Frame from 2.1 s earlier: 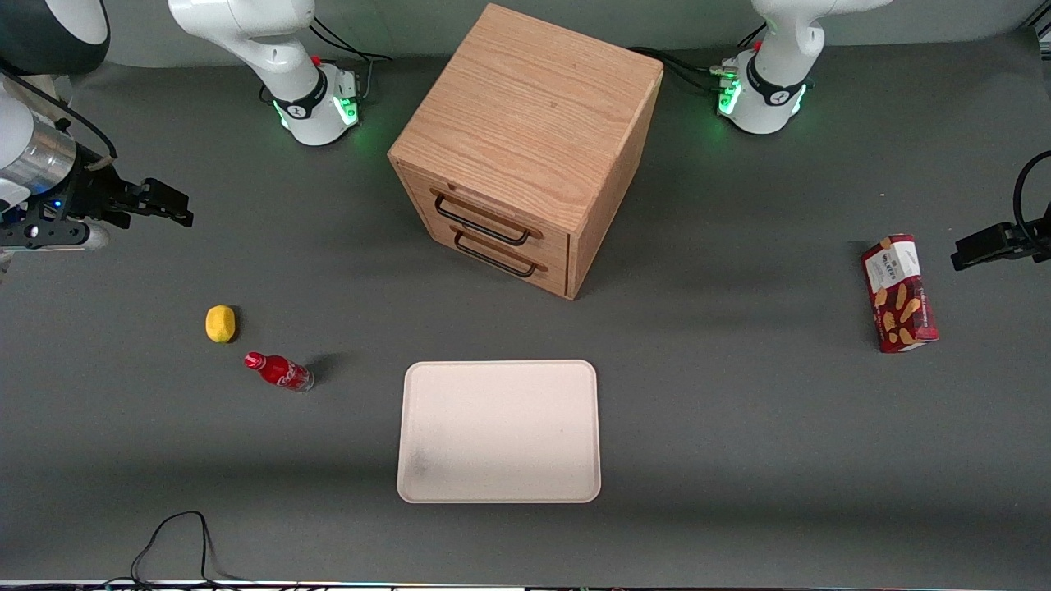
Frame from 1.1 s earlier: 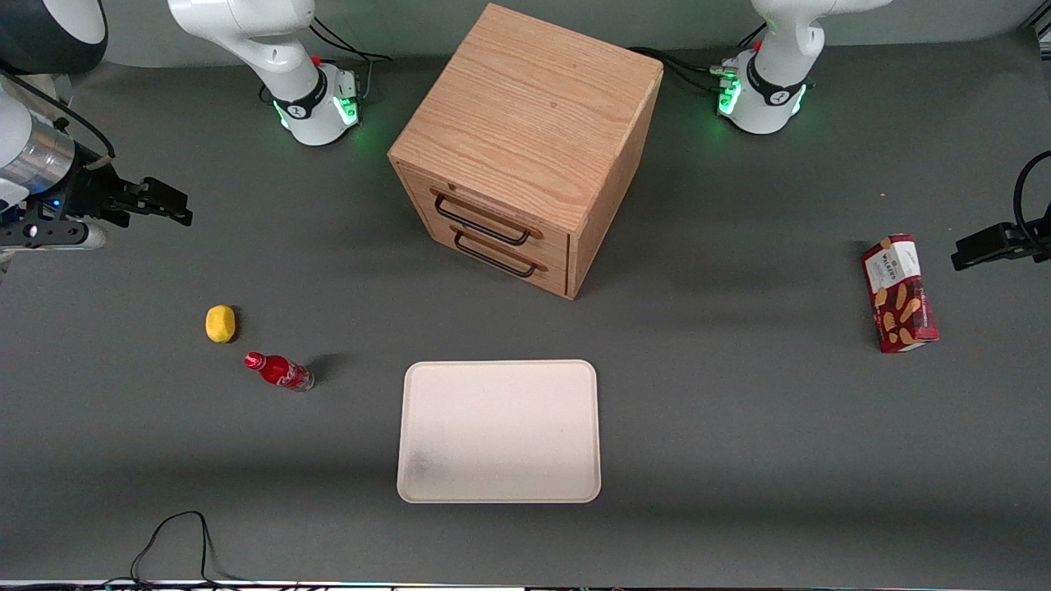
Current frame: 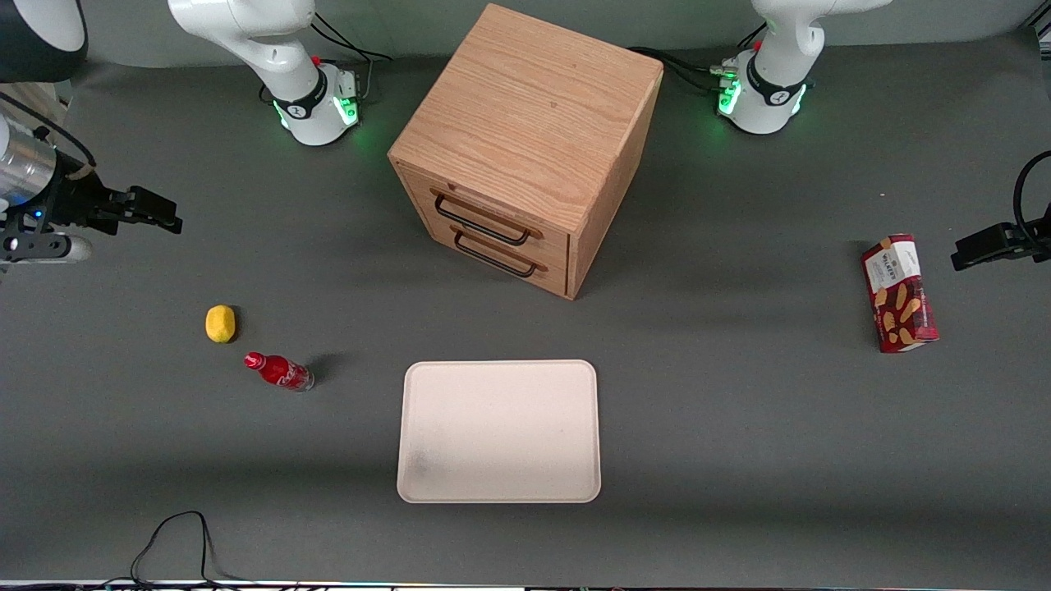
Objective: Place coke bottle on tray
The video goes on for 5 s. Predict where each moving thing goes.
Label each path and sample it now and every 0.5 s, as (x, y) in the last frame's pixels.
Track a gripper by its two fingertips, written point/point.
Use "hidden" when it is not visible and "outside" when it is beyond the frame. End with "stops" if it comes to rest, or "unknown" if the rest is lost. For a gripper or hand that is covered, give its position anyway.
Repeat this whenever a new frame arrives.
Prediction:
red coke bottle: (281, 371) (281, 371) (281, 371) (281, 371) (281, 371) (281, 371) (281, 371) (282, 372) (260, 360) (234, 336) (268, 345)
gripper: (120, 229)/(179, 228) (119, 289)/(178, 289) (155, 332)/(211, 331) (189, 345)/(241, 343) (226, 354)/(273, 352) (236, 360)/(281, 357) (246, 364)/(280, 362) (256, 365)/(272, 364) (235, 360)/(252, 359) (185, 320)/(204, 319) (226, 327)/(246, 328)

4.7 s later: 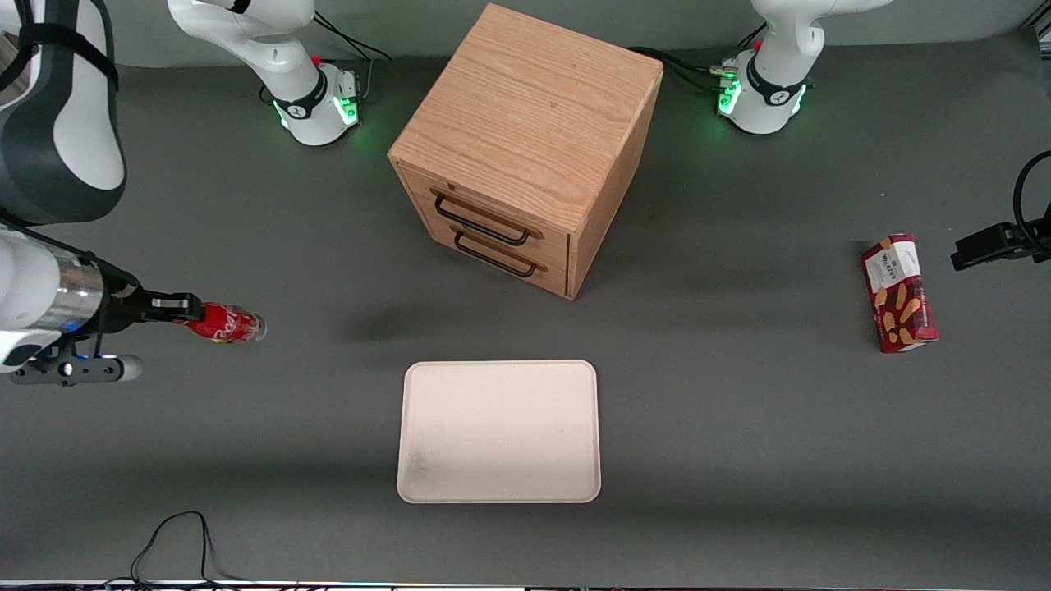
red coke bottle: (223, 322) (309, 367) (371, 427) (402, 461) (412, 467) (414, 466) (417, 465) (418, 457) stops
gripper: (184, 315)/(203, 315) (278, 349)/(297, 352) (344, 420)/(359, 427) (380, 449)/(394, 458) (394, 446)/(407, 455) (390, 445)/(407, 456) (374, 436)/(414, 460) (365, 420)/(407, 445) (355, 406)/(398, 431) (326, 364)/(377, 383) (240, 300)/(299, 303)

